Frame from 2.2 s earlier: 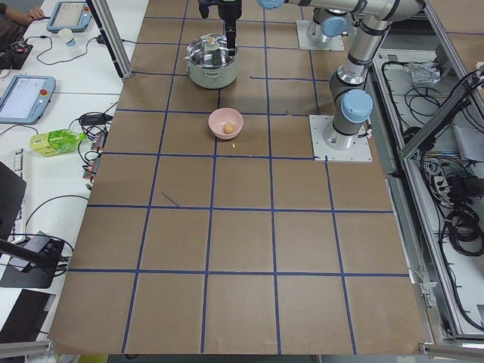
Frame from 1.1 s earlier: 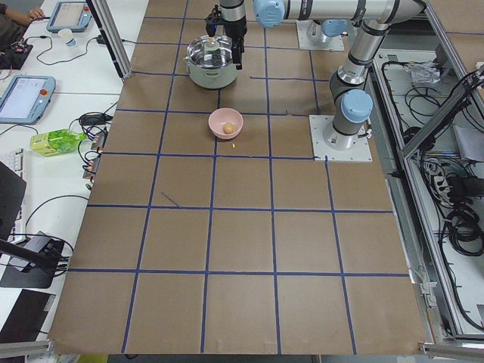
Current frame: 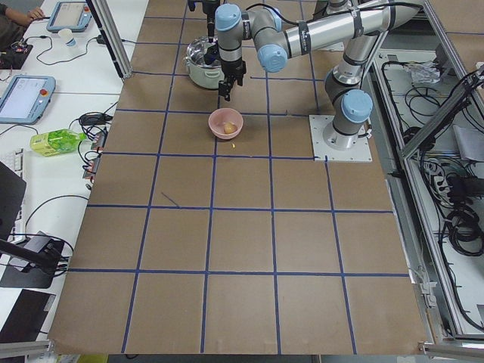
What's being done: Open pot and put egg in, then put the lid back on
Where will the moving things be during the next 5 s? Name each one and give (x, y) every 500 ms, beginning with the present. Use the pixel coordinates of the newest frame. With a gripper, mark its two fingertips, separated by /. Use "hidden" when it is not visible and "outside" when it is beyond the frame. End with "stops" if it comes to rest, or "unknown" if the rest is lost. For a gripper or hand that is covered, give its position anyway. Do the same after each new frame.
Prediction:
glass pot lid: (211, 51) (211, 51) (211, 51) (211, 51) (211, 51) (211, 51) (211, 51) (211, 51) (210, 47) (210, 41) (218, 24)
robot's left gripper: (228, 101)/(240, 87) (225, 112)/(240, 100) (223, 116)/(240, 107) (223, 114)/(240, 106) (224, 115)/(240, 106) (224, 117)/(240, 108) (220, 122)/(238, 116) (217, 125)/(236, 121) (216, 128)/(235, 124) stops
robot's right gripper: (211, 44)/(212, 33) (211, 46)/(212, 35) (210, 48)/(210, 37) (210, 51)/(211, 41) (211, 52)/(212, 44) (211, 51)/(211, 45) (211, 50)/(211, 46) (211, 47)/(211, 46) (211, 45)/(211, 44) (209, 36)/(209, 36) (217, 3)/(217, 3)

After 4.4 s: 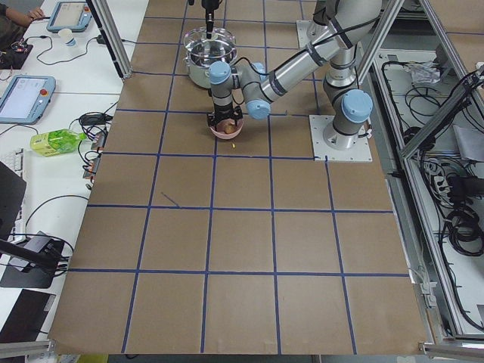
glass pot lid: (209, 42) (218, 25) (226, 9) (230, 0) (230, 0) (230, 0) (231, 0) hidden hidden hidden hidden
brown egg: (228, 128) (228, 128) (227, 128) (226, 129) (225, 129) (223, 128) (222, 124) (219, 105) (215, 87) (212, 69) (207, 59)
robot's left gripper: (217, 130)/(236, 125) (217, 130)/(235, 125) (217, 130)/(234, 125) (219, 131)/(232, 127) (220, 131)/(230, 129) (220, 131)/(229, 128) (218, 127)/(227, 125) (216, 116)/(225, 113) (211, 92)/(219, 87) (206, 71)/(212, 66) (199, 54)/(204, 49)
robot's right gripper: (209, 38)/(209, 38) (216, 8)/(216, 8) outside outside stops

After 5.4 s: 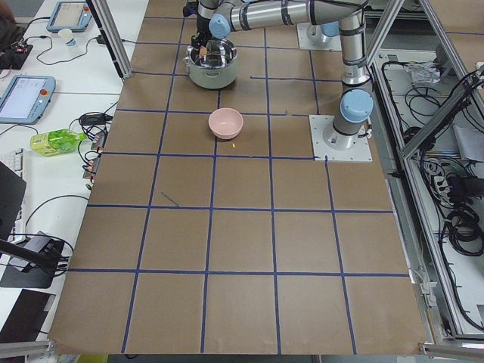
brown egg: (202, 51) (205, 56) (208, 60) (210, 63) hidden hidden hidden hidden hidden hidden hidden
robot's left gripper: (198, 55)/(203, 50) (203, 60)/(208, 57) (204, 64)/(210, 61) (206, 67)/(212, 63) (207, 68)/(213, 63) (202, 63)/(212, 56) (202, 64)/(211, 54) (219, 67)/(225, 52) (231, 59)/(233, 42) (235, 60)/(235, 45) (231, 62)/(232, 46)
robot's right gripper: outside outside outside outside outside outside outside (218, 17)/(217, 17) (213, 36)/(213, 36) (208, 41)/(208, 41) (207, 43)/(207, 43)

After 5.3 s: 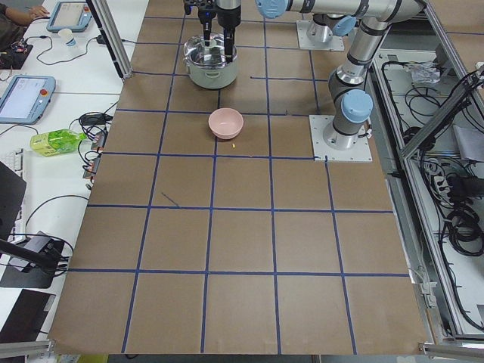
robot's right gripper: (208, 44)/(208, 44) (209, 45)/(209, 45) (210, 46)/(210, 45) (210, 46)/(210, 46) (210, 46)/(210, 46) (210, 46)/(210, 46) (211, 47)/(211, 47) (211, 49)/(212, 44) (214, 36)/(216, 25) (225, 7)/outside outside

